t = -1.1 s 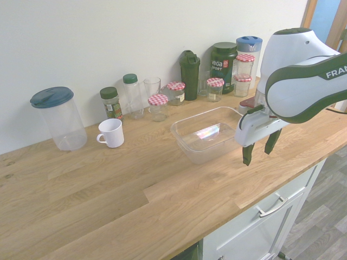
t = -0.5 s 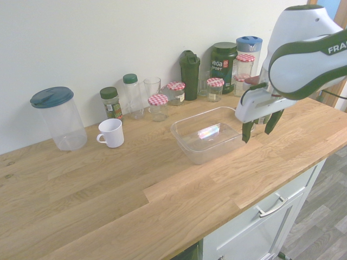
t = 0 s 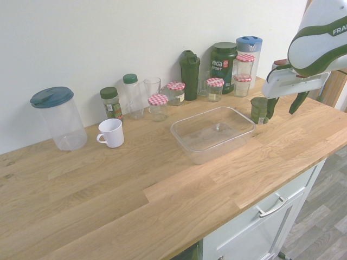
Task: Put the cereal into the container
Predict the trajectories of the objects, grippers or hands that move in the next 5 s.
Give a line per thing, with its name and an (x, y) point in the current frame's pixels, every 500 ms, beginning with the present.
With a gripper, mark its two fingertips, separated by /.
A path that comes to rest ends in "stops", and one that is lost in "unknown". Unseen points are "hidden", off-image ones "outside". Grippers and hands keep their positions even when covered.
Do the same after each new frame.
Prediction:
small green cereal cup: (261, 110) (261, 110) (261, 110) (261, 109) (259, 107) (253, 93) (240, 95) (222, 112) (204, 128) (200, 133) (201, 134)
gripper: (291, 111)/(270, 116) (286, 115)/(267, 119) (279, 116)/(260, 119) (272, 113)/(254, 116) (268, 110)/(250, 113) (265, 100)/(248, 103) (235, 96)/(217, 100) (215, 121)/(198, 127) (208, 129)/(191, 135) (209, 131)/(192, 136) (213, 132)/(194, 139)

